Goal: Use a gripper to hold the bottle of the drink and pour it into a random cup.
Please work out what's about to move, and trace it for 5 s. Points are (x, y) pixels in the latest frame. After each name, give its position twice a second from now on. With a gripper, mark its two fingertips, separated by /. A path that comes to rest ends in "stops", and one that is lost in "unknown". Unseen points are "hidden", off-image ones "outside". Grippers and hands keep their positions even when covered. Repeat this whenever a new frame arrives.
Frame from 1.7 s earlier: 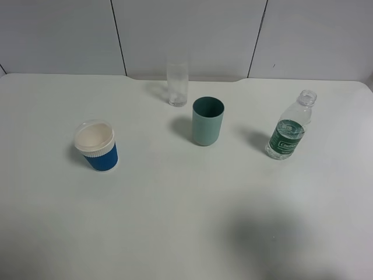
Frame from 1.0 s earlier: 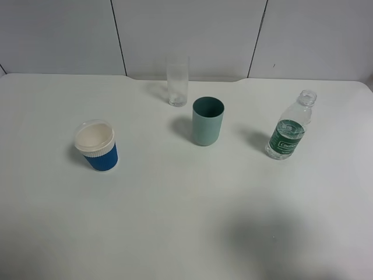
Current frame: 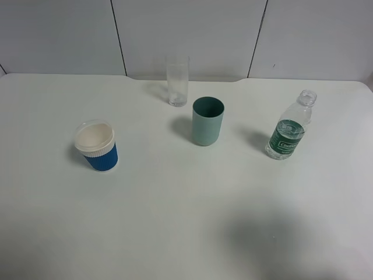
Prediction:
black gripper: outside outside outside outside (355, 132)/(372, 123) (336, 144)/(372, 134) (320, 152)/(366, 142) (309, 153)/(355, 140) (303, 156)/(346, 142) (295, 155)/(335, 140) (290, 151)/(329, 135)

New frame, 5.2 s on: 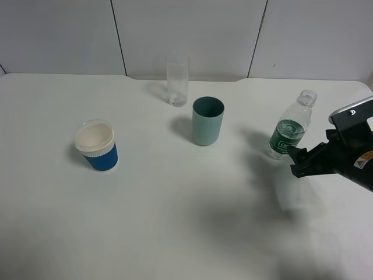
clear plastic bottle with green label: (291, 127) (291, 125) (291, 124) (291, 124) (291, 124) (291, 124) (291, 124) (291, 123) (290, 123) (299, 112) (313, 97)
black gripper: (288, 149)/(327, 132) (286, 147)/(325, 132) (271, 156)/(306, 142) (275, 155)/(310, 141) (274, 149)/(309, 135) (271, 141)/(307, 128) (268, 134)/(304, 121) (270, 132)/(303, 122) (271, 130)/(301, 122) (278, 117)/(310, 114) (289, 100)/(323, 101)

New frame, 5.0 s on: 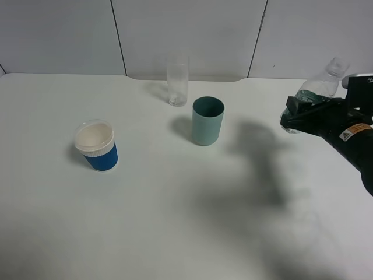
clear plastic bottle with green label: (313, 97) (308, 100) (301, 92) (291, 84) (287, 87) (288, 86) (299, 89) (298, 88) (271, 84) (263, 82) (255, 84)
black gripper: (289, 100)/(323, 101) (287, 107)/(321, 101) (282, 101)/(315, 92) (275, 98)/(305, 83) (273, 101)/(302, 83) (274, 102)/(302, 83) (286, 103)/(313, 85) (286, 100)/(311, 83) (260, 96)/(284, 79) (251, 97)/(274, 75) (245, 99)/(266, 74)

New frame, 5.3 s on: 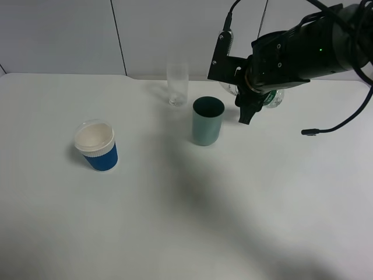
clear plastic bottle with green label: (249, 86) (253, 85) (256, 85) (256, 85) (257, 85) (257, 84) (256, 83) (256, 83) (256, 83) (256, 81) (254, 75)
black gripper: (240, 101)/(259, 73) (247, 102)/(261, 72) (251, 103)/(262, 71) (254, 103)/(261, 70) (258, 103)/(260, 69) (260, 102)/(260, 69) (260, 101)/(258, 68) (261, 101)/(257, 67) (261, 101)/(256, 67) (261, 99)/(256, 65) (260, 93)/(253, 59)

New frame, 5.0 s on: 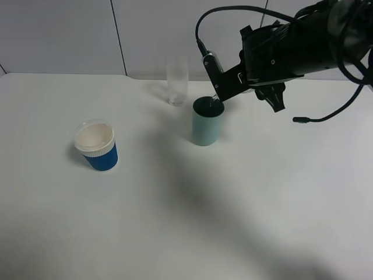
clear plastic bottle with green label: (254, 75) (252, 73) (253, 72) (254, 71) (253, 71) (252, 70) (251, 69) (251, 69) (250, 71) (249, 73) (243, 79)
black gripper: (260, 93)/(253, 59) (260, 91)/(251, 57) (262, 89)/(250, 56) (264, 88)/(250, 55) (263, 87)/(248, 55) (262, 86)/(247, 54) (261, 85)/(245, 54) (261, 85)/(245, 54) (257, 87)/(248, 54) (249, 90)/(252, 57) (233, 95)/(254, 67)

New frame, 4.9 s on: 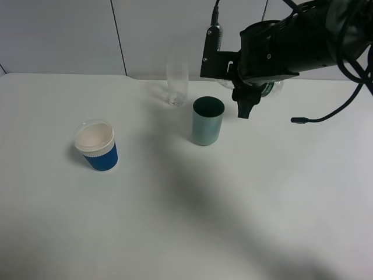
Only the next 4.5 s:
clear plastic bottle with green label: (245, 76) (238, 87) (241, 78) (240, 71) (232, 67) (230, 63) (243, 57) (255, 71) (271, 88) (272, 99)
black gripper: (236, 94)/(255, 63) (222, 99)/(250, 80) (223, 83)/(254, 70) (222, 74)/(254, 64) (218, 73)/(249, 63) (217, 73)/(249, 62) (227, 74)/(260, 62) (236, 86)/(272, 75) (251, 100)/(288, 90) (253, 108)/(286, 101)

